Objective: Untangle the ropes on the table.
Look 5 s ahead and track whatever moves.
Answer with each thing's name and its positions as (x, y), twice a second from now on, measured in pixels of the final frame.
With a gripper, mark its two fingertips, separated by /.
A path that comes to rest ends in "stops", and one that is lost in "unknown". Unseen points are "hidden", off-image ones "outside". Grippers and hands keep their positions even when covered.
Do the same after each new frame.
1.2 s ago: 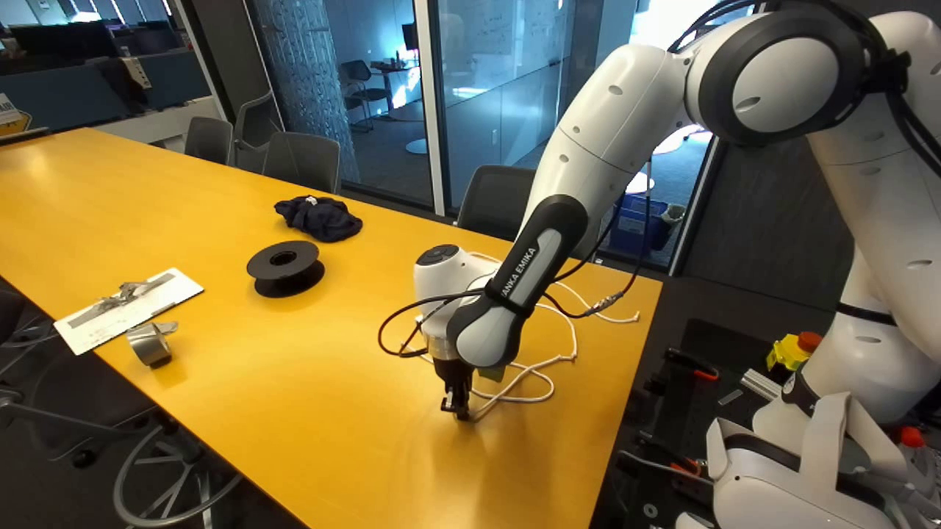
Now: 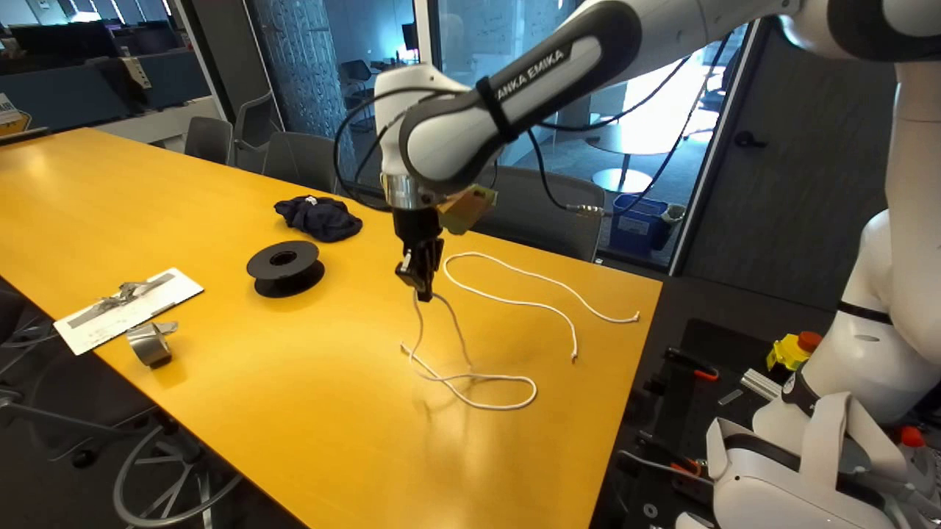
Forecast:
white rope: (462, 366) (462, 340) (463, 315) (477, 319) (485, 326) (484, 334) (481, 343) (478, 350) (475, 355) (470, 355) (465, 352)
gripper: (426, 297)/(425, 298) (419, 191)/(418, 192) (443, 182)/(442, 183) (492, 210)/(491, 211) (518, 229)/(518, 229) (514, 256)/(514, 257) (506, 272)/(507, 272) (488, 284)/(489, 285) (479, 305)/(480, 305) (459, 293)/(460, 294) (464, 291)/(464, 292)

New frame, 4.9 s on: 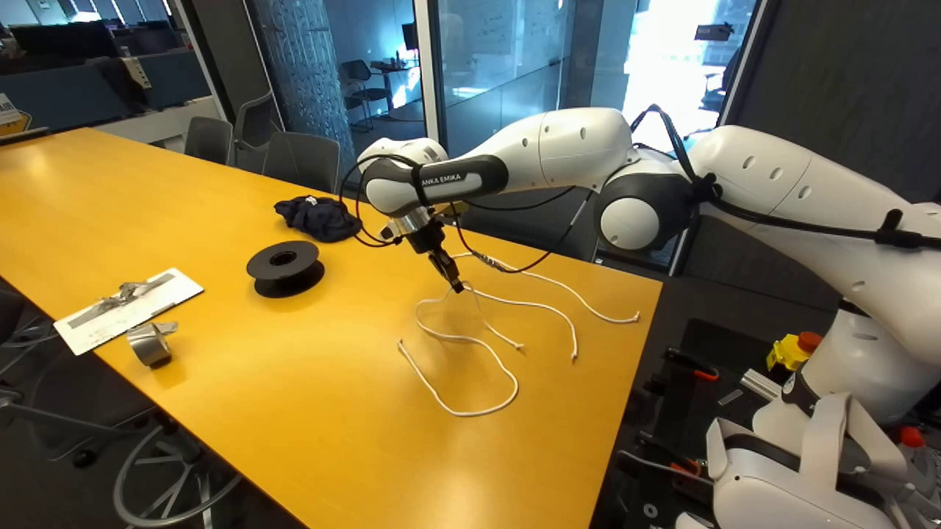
gripper: (461, 290)/(461, 290) (467, 296)/(468, 296) (466, 307)/(466, 307) (471, 317)/(471, 317) (472, 317)/(472, 317) (477, 315)/(477, 315) (479, 315)/(480, 316) (476, 311)/(478, 318) (468, 285)/(468, 297) (463, 235)/(450, 248) (474, 214)/(454, 226)

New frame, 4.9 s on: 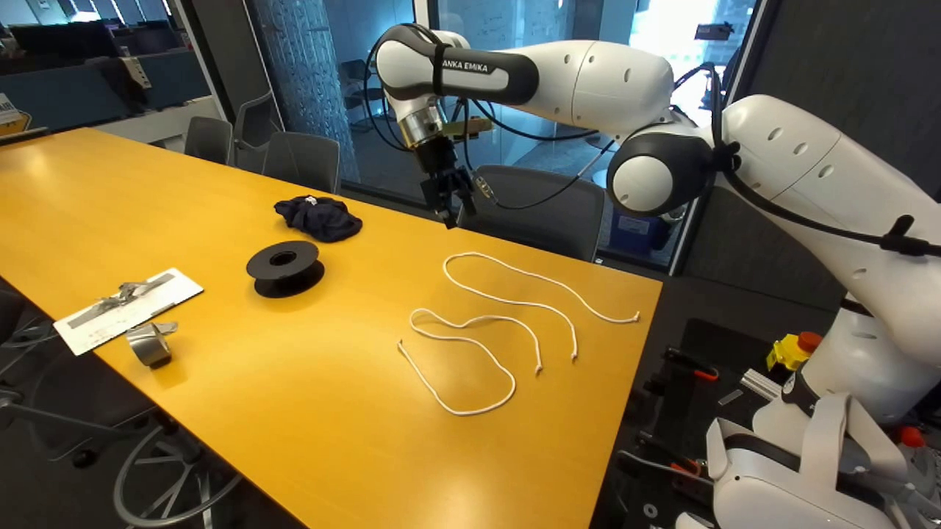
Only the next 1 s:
gripper: (474, 216)/(455, 228) (468, 192)/(444, 205) (468, 184)/(442, 197)

